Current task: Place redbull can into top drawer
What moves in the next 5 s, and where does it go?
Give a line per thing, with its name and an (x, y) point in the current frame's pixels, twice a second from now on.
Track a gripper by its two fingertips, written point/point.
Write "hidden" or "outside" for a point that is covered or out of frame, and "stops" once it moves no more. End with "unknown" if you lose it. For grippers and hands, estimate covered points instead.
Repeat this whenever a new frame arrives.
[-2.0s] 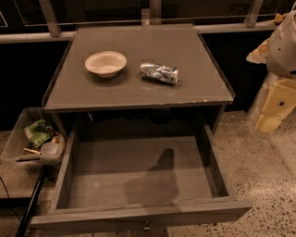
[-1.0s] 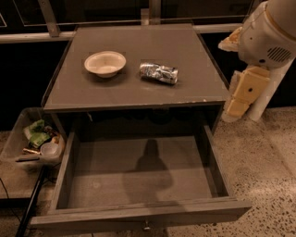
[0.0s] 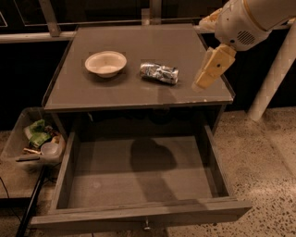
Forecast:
robot gripper: (196, 89)/(200, 24) (194, 91)/(197, 27) (186, 94)/(190, 34) (176, 98)/(181, 44) (165, 102)/(172, 53) (164, 95)/(172, 49) (160, 94)/(168, 50) (156, 93)/(163, 51) (153, 92)/(159, 52) (152, 87)/(157, 58) (151, 80)/(154, 63)

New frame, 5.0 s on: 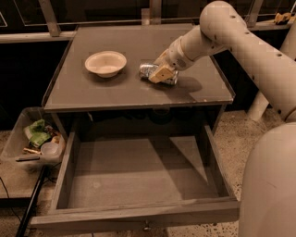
silver redbull can: (159, 74) (158, 75) (157, 75) (160, 76) (166, 84) (171, 97) (175, 115) (169, 132) (163, 139) (158, 146) (154, 157)
robot gripper: (151, 80)/(154, 63) (151, 80)/(154, 63) (150, 81)/(153, 63) (152, 83)/(155, 63) (157, 92)/(160, 69) (161, 105)/(165, 81) (163, 123)/(168, 99) (159, 140)/(163, 118) (154, 146)/(158, 126) (150, 152)/(154, 133) (146, 163)/(150, 146)

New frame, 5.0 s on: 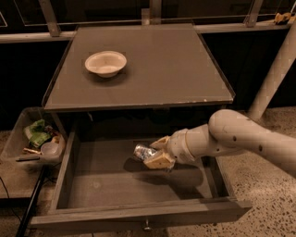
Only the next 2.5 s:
silver redbull can: (154, 157) (154, 168) (154, 168) (154, 168) (155, 170) (155, 171)
robot gripper: (146, 163)/(150, 146) (145, 172)/(151, 156) (145, 172)/(151, 156) (145, 175)/(152, 153) (146, 184)/(157, 147) (146, 190)/(160, 143)

